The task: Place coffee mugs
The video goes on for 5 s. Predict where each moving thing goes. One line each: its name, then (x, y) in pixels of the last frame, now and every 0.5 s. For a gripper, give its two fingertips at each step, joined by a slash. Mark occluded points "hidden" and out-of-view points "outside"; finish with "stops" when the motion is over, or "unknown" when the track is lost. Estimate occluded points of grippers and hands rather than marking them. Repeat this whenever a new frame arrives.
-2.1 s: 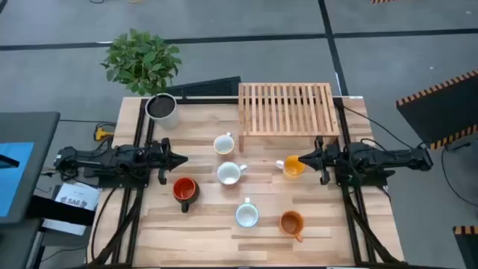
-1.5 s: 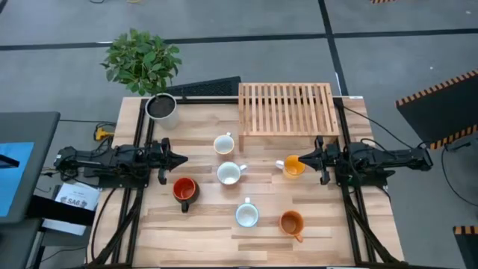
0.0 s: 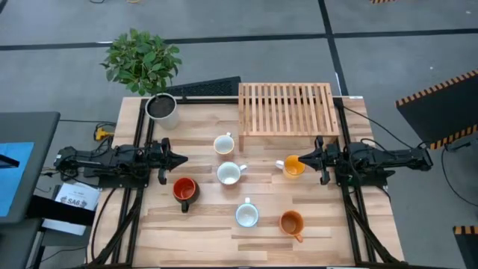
orange mug: (291, 224) (291, 224) (291, 224) (291, 224) (291, 224) (292, 225) (292, 225) (287, 167) (282, 109) (312, 83) (316, 87)
robot's right gripper: (298, 160)/(298, 159) (298, 160)/(298, 159) (325, 126)/(324, 125) (303, 157)/(301, 155) (293, 196)/(290, 191) (299, 220)/(306, 215) (296, 221)/(304, 216) (296, 221)/(297, 220) (298, 107)/(299, 107) (325, 82)/(326, 82) (326, 85)/(327, 85)

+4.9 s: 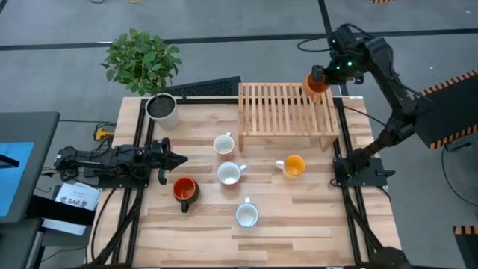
robot's left gripper: (188, 160)/(188, 160) (188, 160)/(188, 160) (188, 160)/(188, 160) (188, 160)/(188, 160) (188, 160)/(188, 160) (188, 160)/(188, 160) (184, 151)/(184, 151) (204, 152)/(204, 152) (219, 145)/(220, 147) (209, 138)/(217, 142) (211, 141)/(219, 144)
robot's right gripper: (326, 85)/(327, 85) (326, 89)/(327, 89) (323, 89)/(330, 90) (320, 85)/(329, 86) (320, 75)/(329, 76) (278, 116)/(284, 111) (273, 170)/(278, 161) (295, 161)/(300, 152) (299, 157)/(304, 148) (295, 155)/(301, 147) (293, 150)/(300, 143)

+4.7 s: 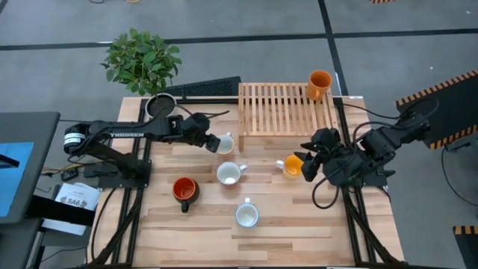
pale pink mug with white interior: (224, 146) (224, 146) (222, 141) (220, 133) (241, 114) (252, 110) (253, 107) (255, 106) stops
robot's left gripper: (210, 136)/(218, 140) (211, 142)/(220, 145) (212, 146)/(217, 148) (212, 129)/(212, 129) (234, 104)/(235, 105) (250, 103)/(250, 104) (248, 101)/(248, 101) (249, 99)/(253, 102) (252, 95)/(257, 99) (251, 83)/(257, 87) (221, 59)/(223, 65)
robot's right gripper: (294, 153)/(300, 146) (293, 148)/(300, 141) (292, 149)/(299, 142) (284, 151)/(290, 144) (282, 140)/(288, 133) (281, 134)/(288, 128) (280, 133)/(287, 127) (280, 133)/(286, 127) (280, 133)/(286, 127) (278, 131)/(285, 126) (265, 107)/(271, 105)

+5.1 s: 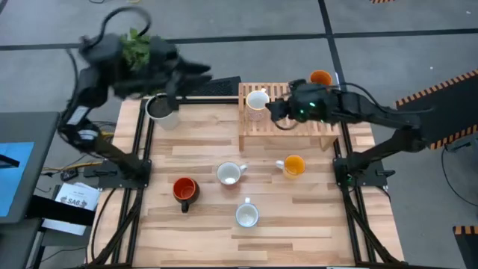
pale pink mug with white interior: (258, 104) (258, 104) (262, 103) (287, 104) (317, 115) (322, 110) (325, 107) stops
robot's left gripper: (211, 67)/(212, 75) (202, 106)/(203, 116) (197, 112)/(196, 123) stops
robot's right gripper: (265, 105)/(273, 104) (263, 100)/(272, 99) (264, 104)/(270, 104) (293, 108)/(294, 108) (323, 110)/(324, 110) (335, 105)/(336, 105) (332, 106)/(334, 106) (331, 105)/(335, 106) (331, 106)/(334, 106) (331, 104)/(338, 105) (328, 102)/(338, 104)

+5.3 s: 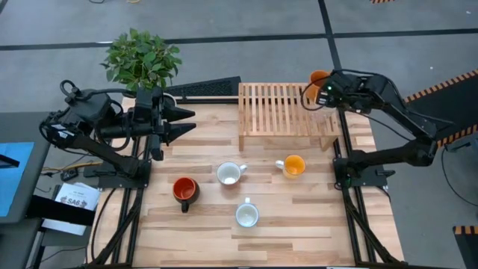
black mug with red interior: (186, 192) (186, 192) (186, 192) (186, 192) (186, 192) (188, 192) (200, 175) (218, 145) (243, 122) (253, 116) (256, 114)
robot's left gripper: (195, 114)/(196, 124) (194, 107)/(196, 118) (182, 146)/(185, 154) (178, 198)/(181, 206) (177, 181)/(182, 187) (180, 181)/(184, 184) (184, 179)/(184, 179) (198, 135)/(198, 135) (240, 105)/(240, 105) (246, 104)/(246, 104) (251, 99)/(253, 101)
robot's right gripper: (330, 101)/(341, 103) (313, 85)/(321, 85) (283, 133)/(286, 126) (280, 143)/(282, 134) (280, 142)/(282, 133) (280, 142)/(282, 133) (280, 142)/(282, 133) (279, 135)/(281, 127) (279, 128)/(281, 120) stops

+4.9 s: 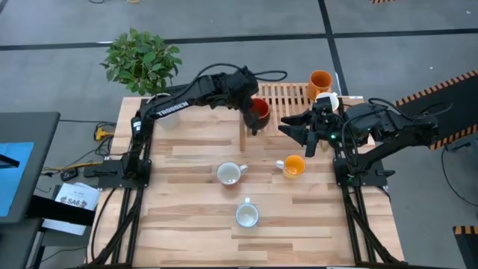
black mug with red interior: (256, 114) (257, 114) (257, 114) (257, 114) (258, 114) (261, 113) (266, 112) (271, 110) stops
robot's left gripper: (251, 100)/(252, 102) (242, 87)/(247, 93) (235, 103)/(239, 111) (232, 123)/(233, 126) (243, 123)/(243, 123) (249, 121)/(249, 121) (256, 124)/(256, 124) (261, 117)/(261, 117) (249, 107)/(249, 107) (214, 95)/(214, 95) (213, 103)/(213, 103)
robot's right gripper: (278, 127)/(281, 120) (278, 127)/(281, 120) (278, 128)/(281, 120) (278, 128)/(280, 121) (272, 131)/(275, 123) (272, 130)/(275, 123) (271, 129)/(275, 122) (270, 121)/(273, 115) (278, 109)/(285, 107) (277, 94)/(286, 93) (275, 101)/(284, 99)

